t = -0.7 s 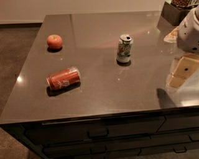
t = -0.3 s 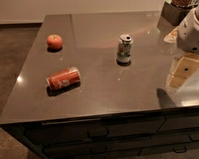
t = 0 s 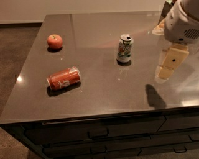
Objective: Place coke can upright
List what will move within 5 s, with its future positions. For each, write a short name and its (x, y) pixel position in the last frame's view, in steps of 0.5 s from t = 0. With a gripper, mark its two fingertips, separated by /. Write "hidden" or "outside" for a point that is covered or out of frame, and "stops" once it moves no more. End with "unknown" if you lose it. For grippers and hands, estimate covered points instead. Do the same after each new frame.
red coke can: (64, 79) (64, 79) (64, 79) (64, 79) (64, 79) (64, 79) (64, 79) (64, 79) (63, 79) (62, 77) (59, 71)
robot gripper: (160, 81)/(154, 32) (138, 67)/(126, 19) (119, 66)/(103, 23) (103, 72)/(82, 33) (86, 78)/(61, 44) (79, 81)/(54, 50) (74, 84)/(51, 54) (71, 91)/(51, 61) (66, 91)/(54, 68) (61, 87)/(56, 71) (58, 81)/(53, 65)

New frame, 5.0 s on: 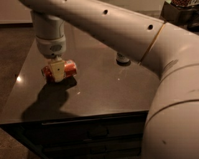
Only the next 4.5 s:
red coke can: (59, 71) (59, 59) (58, 47) (59, 46) (64, 49) (67, 52) (70, 54) (73, 56) (77, 59) (80, 60)
robot gripper: (58, 81)/(53, 65) (56, 67)/(53, 52) (55, 53)/(53, 39) (54, 51)/(54, 38) (58, 53)/(61, 40) (61, 54)/(65, 42) (64, 56)/(69, 44) (68, 58)/(73, 47) (72, 61)/(77, 49) (76, 63)/(81, 51)

